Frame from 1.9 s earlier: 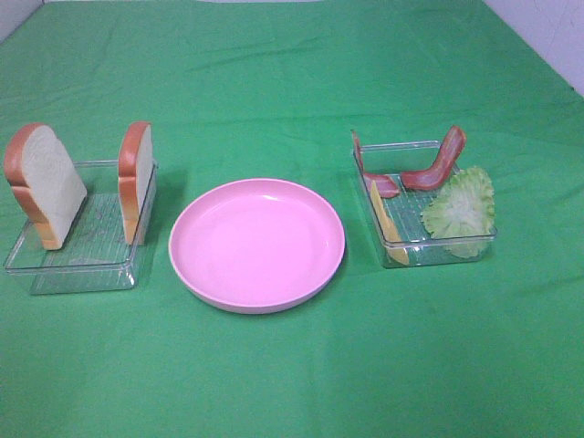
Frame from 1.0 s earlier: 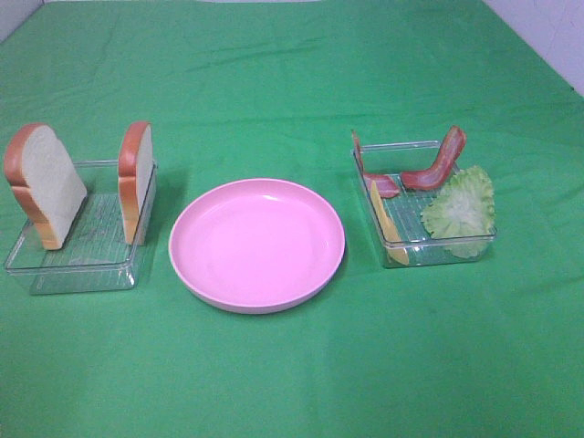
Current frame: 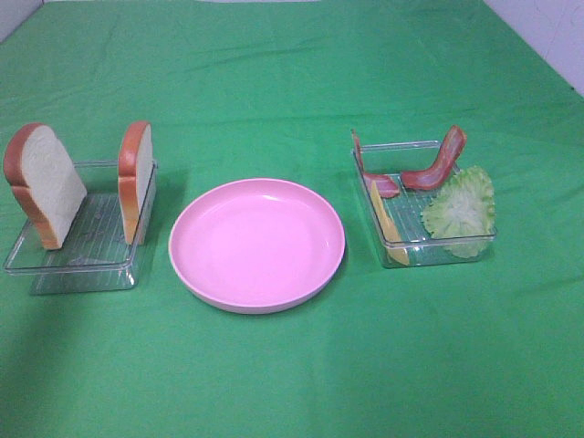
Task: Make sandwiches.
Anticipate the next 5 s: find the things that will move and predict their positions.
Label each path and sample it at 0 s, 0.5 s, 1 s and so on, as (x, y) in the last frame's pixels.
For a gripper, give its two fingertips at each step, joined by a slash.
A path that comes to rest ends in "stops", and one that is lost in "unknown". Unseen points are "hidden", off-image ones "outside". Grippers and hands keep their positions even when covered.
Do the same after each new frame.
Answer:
white bread slice: (136, 182) (136, 182) (136, 182) (136, 182) (136, 182) (136, 182) (134, 183) (131, 183) (126, 160) (119, 71) (171, 140)
left gripper: outside outside (73, 141)/(163, 146) (92, 154)/(176, 160) (105, 165)/(175, 173) (120, 166)/(158, 171) (119, 166)/(153, 171) (118, 164)/(143, 169) (114, 140)/(137, 145) (102, 46)/(125, 48) (153, 123)/(173, 120)

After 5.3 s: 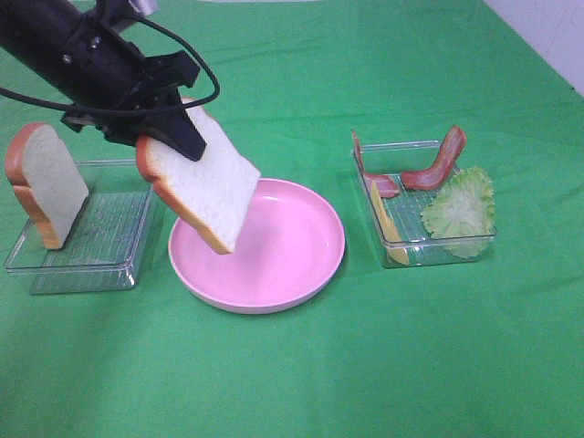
white bread slice: (198, 177) (243, 198) (265, 201) (266, 217) (266, 225) (264, 234) (249, 243) stops
left gripper: (181, 164)/(199, 159) (227, 188)/(242, 180) (249, 194)/(262, 184) (251, 211)/(264, 199) (252, 218)/(265, 206) (240, 223)/(261, 209) (170, 227)/(235, 207) (47, 175)/(140, 183) outside outside outside

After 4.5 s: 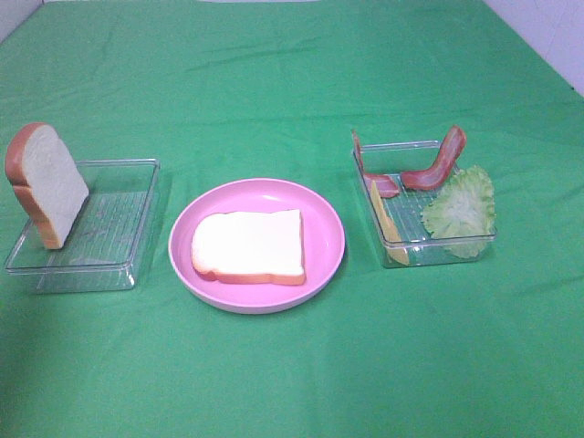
right gripper: outside outside outside outside outside outside (537, 143)/(582, 157) (489, 149)/(565, 161) (460, 171)/(533, 182) (454, 190)/(507, 199) (470, 197)/(498, 201)

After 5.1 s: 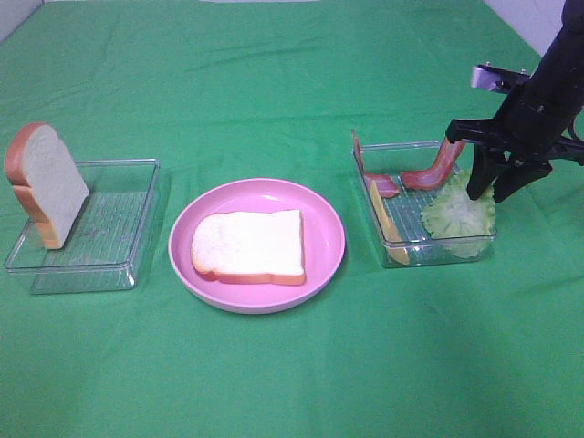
green lettuce leaf: (461, 212) (465, 204) (447, 168) (386, 97) (226, 146) (215, 188) (213, 218) (226, 232) (240, 239) (247, 239) (247, 239)
right gripper: (473, 198)/(497, 202) (480, 191)/(492, 193) (460, 153)/(464, 155) (393, 77)/(397, 81) (226, 128)/(231, 132) (214, 171)/(219, 175) (222, 204)/(226, 208) (242, 213)/(257, 215) (231, 188)/(284, 194) (259, 116)/(345, 121) (387, 74)/(470, 82)

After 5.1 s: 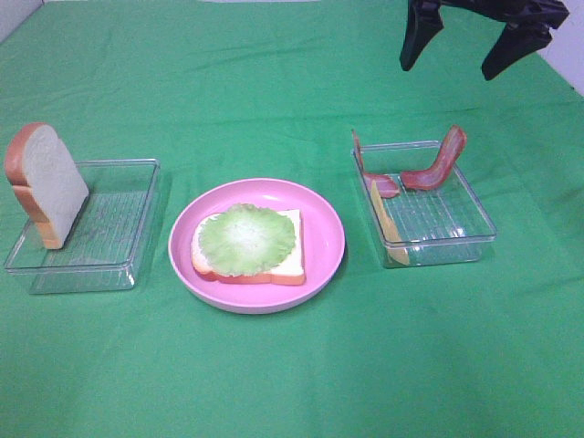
bacon strip: (439, 165) (439, 165) (439, 165) (439, 165) (439, 165) (439, 165) (437, 166) (435, 157) (434, 107) (323, 84) (227, 122)
right gripper: (405, 70)/(487, 79) (420, 115)/(496, 116) (416, 140)/(486, 139) (424, 145)/(479, 145) (426, 152)/(472, 151) (429, 156)/(464, 155) (436, 156)/(455, 155) (445, 144)/(451, 145) (444, 89)/(449, 91) (334, 61)/(339, 64) (238, 99)/(244, 102)

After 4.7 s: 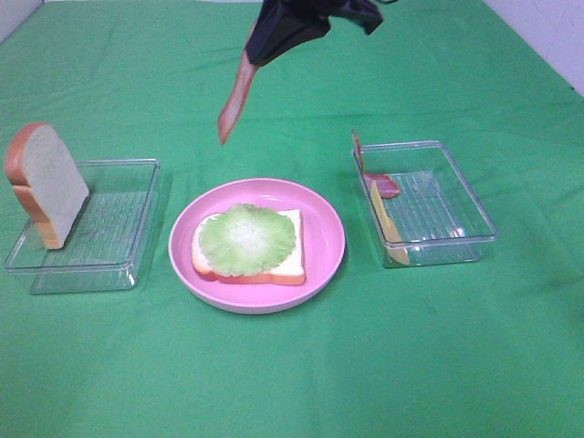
bacon strip: (238, 87) (217, 153) (196, 219) (240, 228) (249, 234) (253, 236) stops
right gripper: (251, 62)/(256, 66) (227, 131)/(233, 134) (203, 200)/(209, 203) (261, 212)/(267, 213) (263, 216)/(285, 214) (265, 168)/(330, 157) (308, 115)/(388, 111) (326, 111)/(401, 115) (319, 135)/(388, 139) (322, 144)/(384, 147) (325, 147)/(382, 149)

